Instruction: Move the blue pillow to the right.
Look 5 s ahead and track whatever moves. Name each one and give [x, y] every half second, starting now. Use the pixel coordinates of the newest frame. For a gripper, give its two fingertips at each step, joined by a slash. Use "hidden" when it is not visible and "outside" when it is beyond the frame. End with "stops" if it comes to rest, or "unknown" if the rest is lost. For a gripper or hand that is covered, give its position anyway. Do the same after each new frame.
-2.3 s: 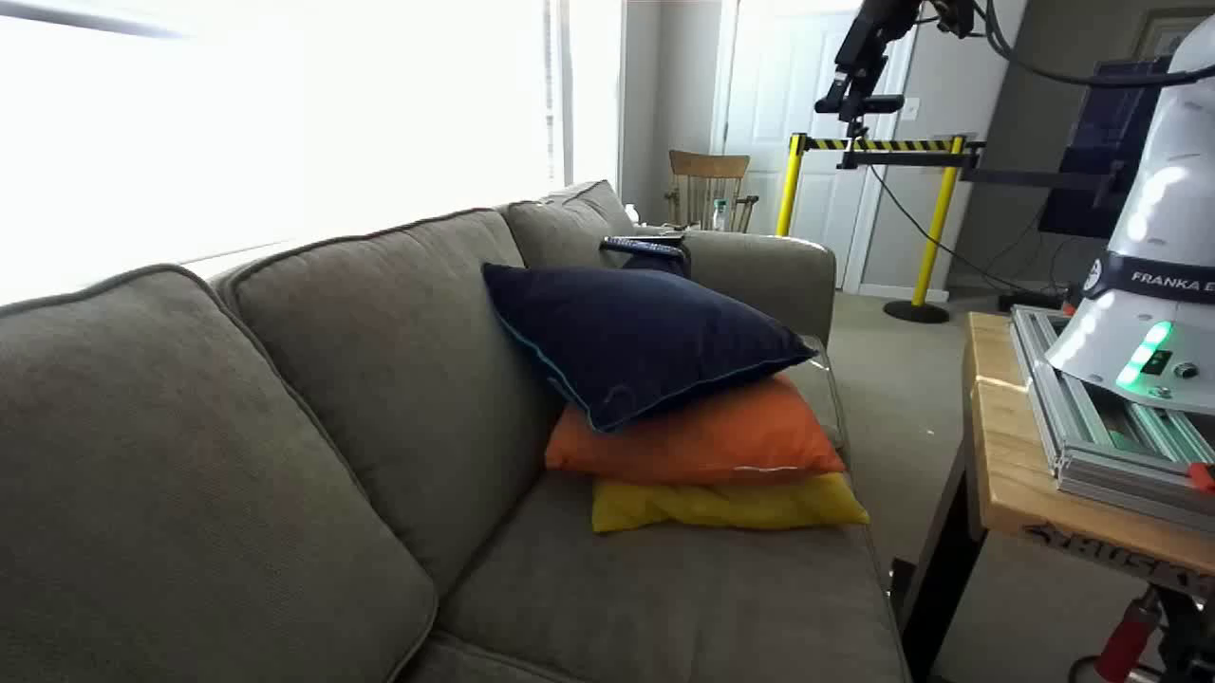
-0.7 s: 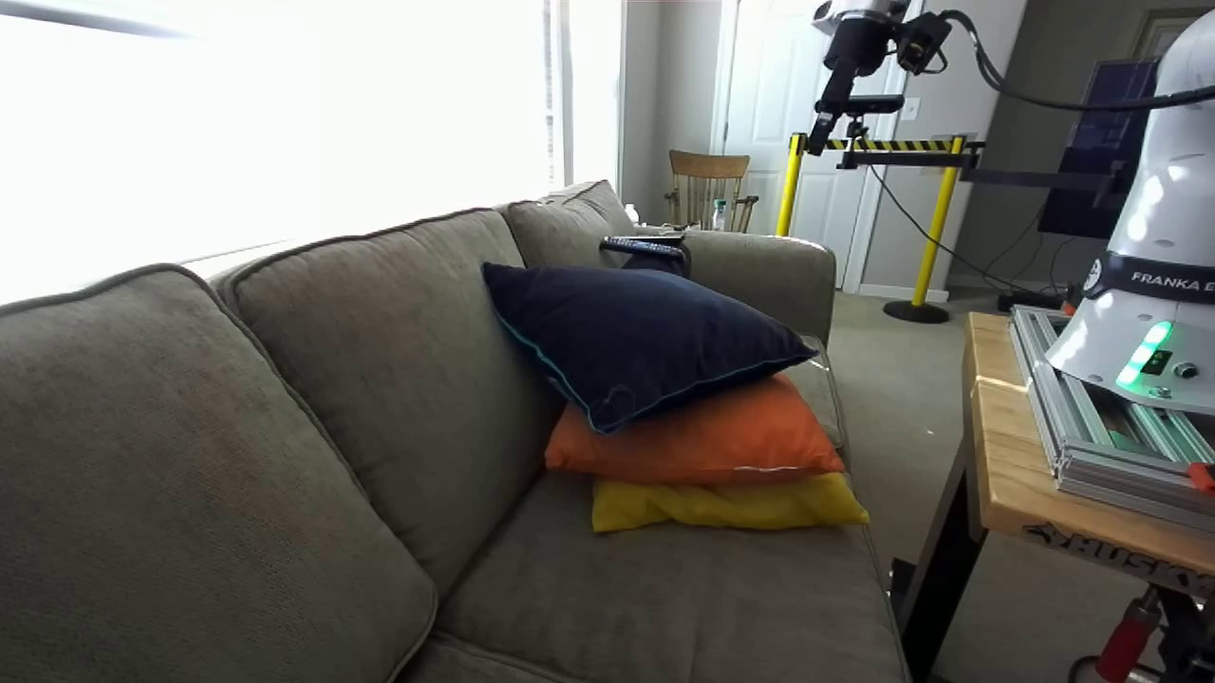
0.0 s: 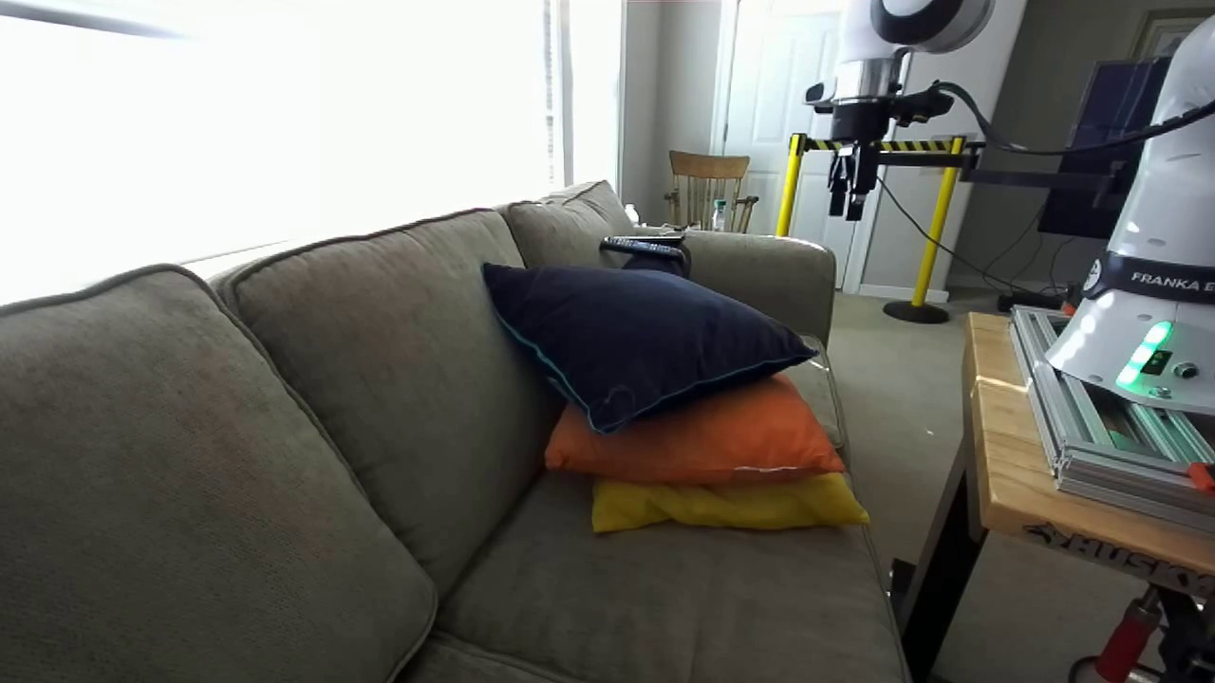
gripper: [835, 214]/[851, 219] [822, 233]/[834, 242] [816, 253]/[818, 256] [805, 258]/[804, 257] [805, 259]/[804, 259] [799, 268]/[804, 269] [788, 291]/[801, 298] [776, 314]/[790, 324] [786, 346]/[802, 356] [784, 360]/[793, 367] [783, 358]/[785, 359]

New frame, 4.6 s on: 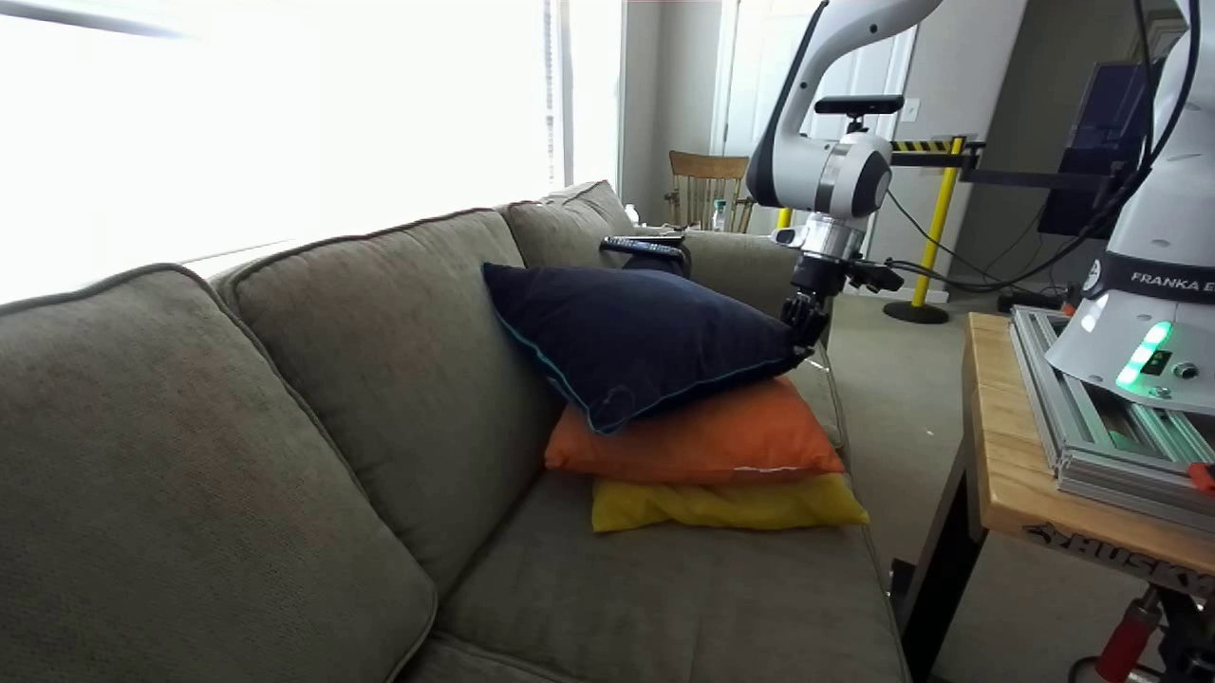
navy blue pillow: [644, 338] [641, 332] [643, 320] [652, 299] [672, 285] [697, 229] [723, 195] [747, 167] [752, 159] [770, 167] [780, 178]
gripper: [784, 360]/[791, 366] [782, 355]/[784, 356] [784, 319]/[786, 321] [782, 271]/[785, 272] [779, 197]/[782, 197] [774, 114]/[777, 114] [769, 64]/[771, 64] [774, 27]/[776, 27] [785, 25]/[786, 25] [803, 50]/[803, 50] [806, 68]/[806, 69]

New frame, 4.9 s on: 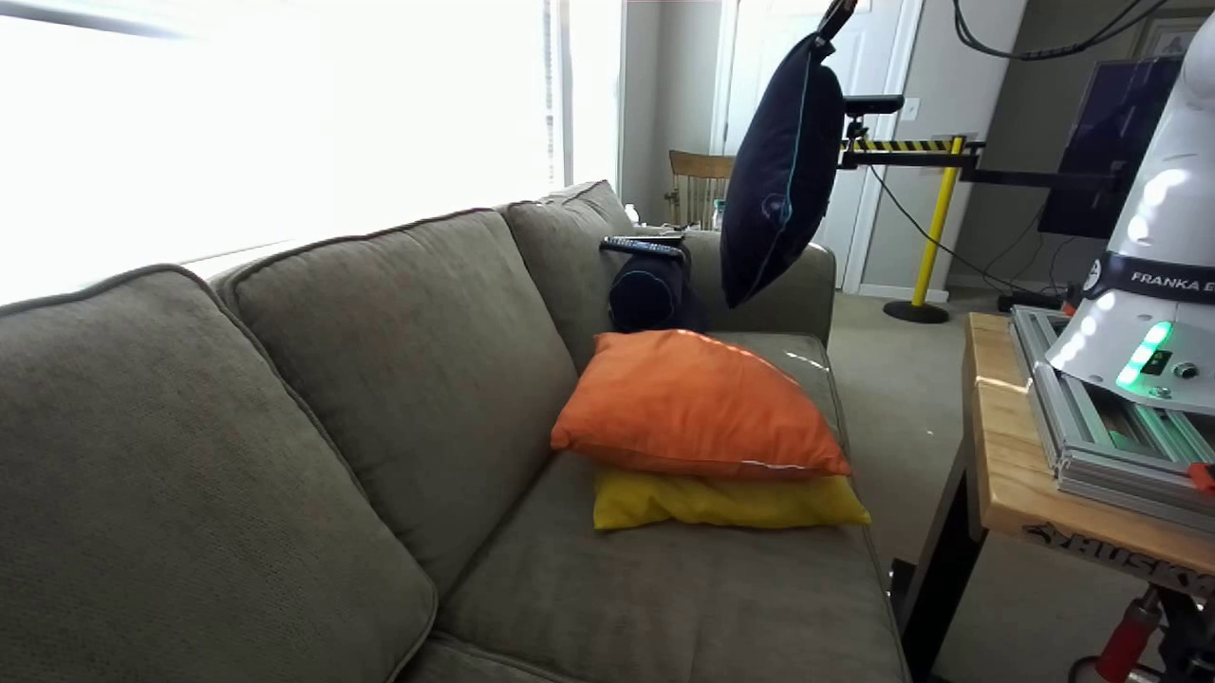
navy blue pillow: [782, 173] [775, 194] [768, 214] [765, 229] [762, 243] [753, 248] [742, 251] [734, 250] [733, 244] [739, 234] [762, 231]
gripper: [808, 58]/[808, 59] [796, 95]/[795, 96] [796, 109]/[796, 111] [802, 128]/[802, 129] [788, 152]/[788, 154] [766, 165]/[766, 167] [750, 164]/[750, 166] [743, 164]/[742, 166] [743, 158]/[743, 159] [764, 138]/[764, 139] [787, 126]/[787, 127]

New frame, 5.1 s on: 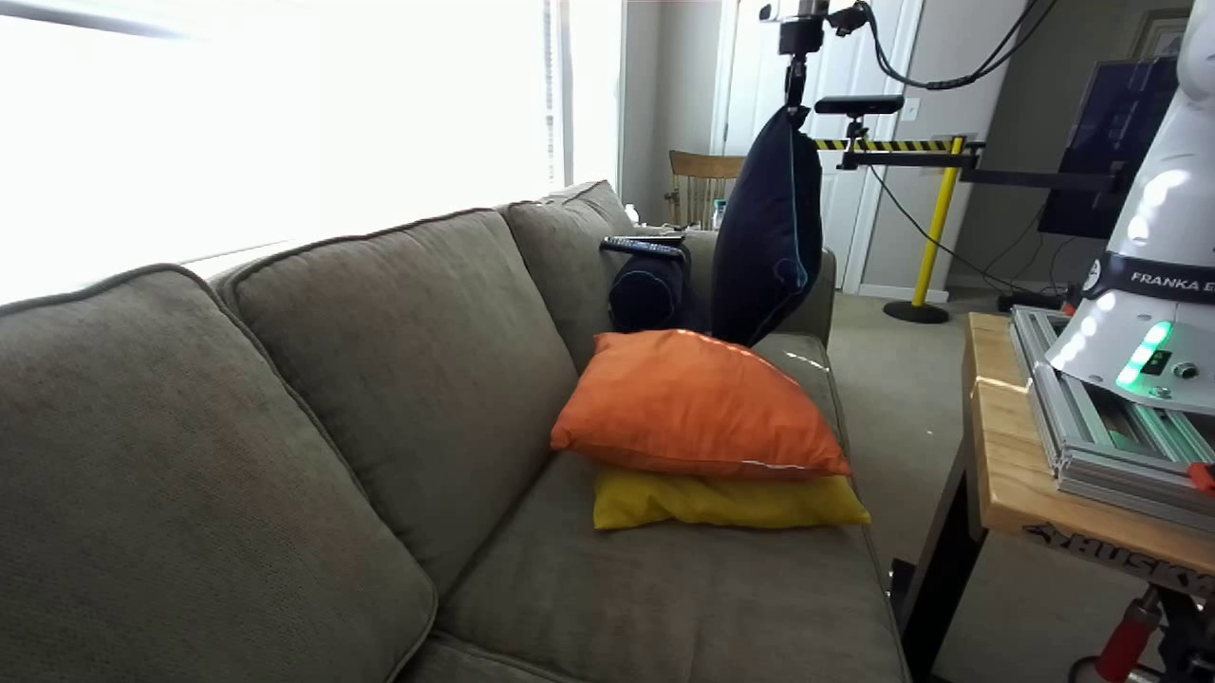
navy blue pillow: [769, 231] [780, 233] [779, 240] [777, 246] [775, 247] [773, 254] [766, 265] [753, 274] [740, 278] stops
gripper: [791, 126]/[791, 127] [809, 128]/[810, 128] [813, 134]/[814, 134] [804, 150]/[805, 151] [803, 149]/[804, 150] [804, 161]/[805, 162] [792, 174]/[792, 175] [763, 191]/[763, 192] [738, 194]/[737, 196] stops

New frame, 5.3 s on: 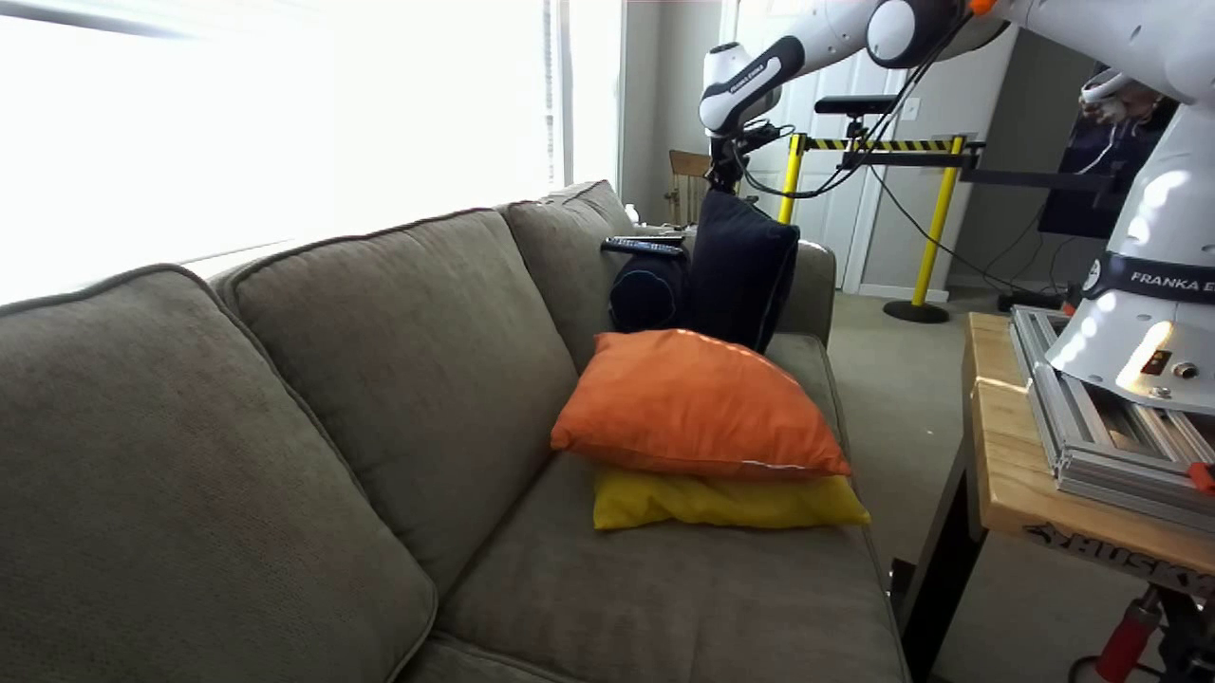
navy blue pillow: [738, 277] [719, 275] [713, 273] [716, 271] [716, 271] [721, 272] [737, 267] [748, 262] [742, 268] [728, 276] [721, 279]
gripper: [729, 197]/[726, 199] [697, 194]/[694, 196] [688, 193]/[685, 194] [697, 190]/[693, 191] [696, 190]/[693, 191] [719, 196]/[715, 197] [758, 179]/[754, 181] [773, 171]/[769, 173] [765, 185]/[761, 186] [739, 202]/[736, 203] [725, 207]/[721, 208]

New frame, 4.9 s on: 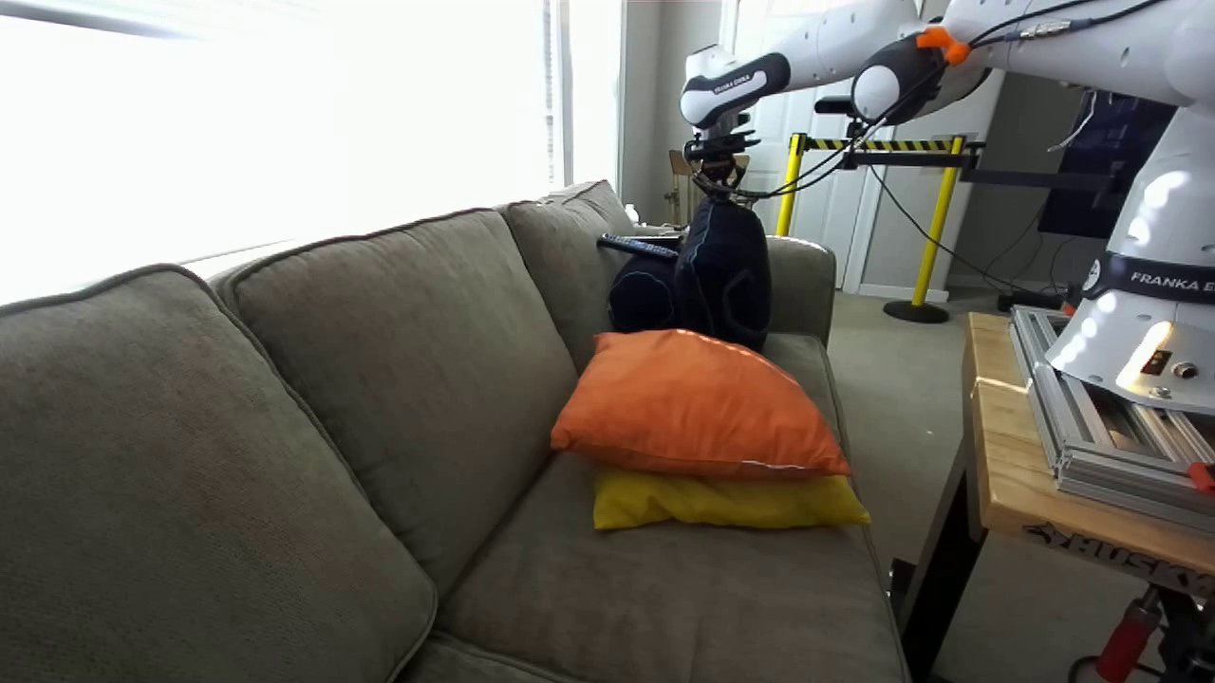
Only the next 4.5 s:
gripper: [727, 206]/[723, 207] [728, 210]/[724, 211] [724, 212]/[721, 212] [700, 221]/[696, 220] [696, 223]/[682, 220] [701, 220]/[673, 213] [677, 206]/[648, 194] [658, 189]/[627, 175] [661, 163]/[626, 153] [681, 141]/[647, 136]

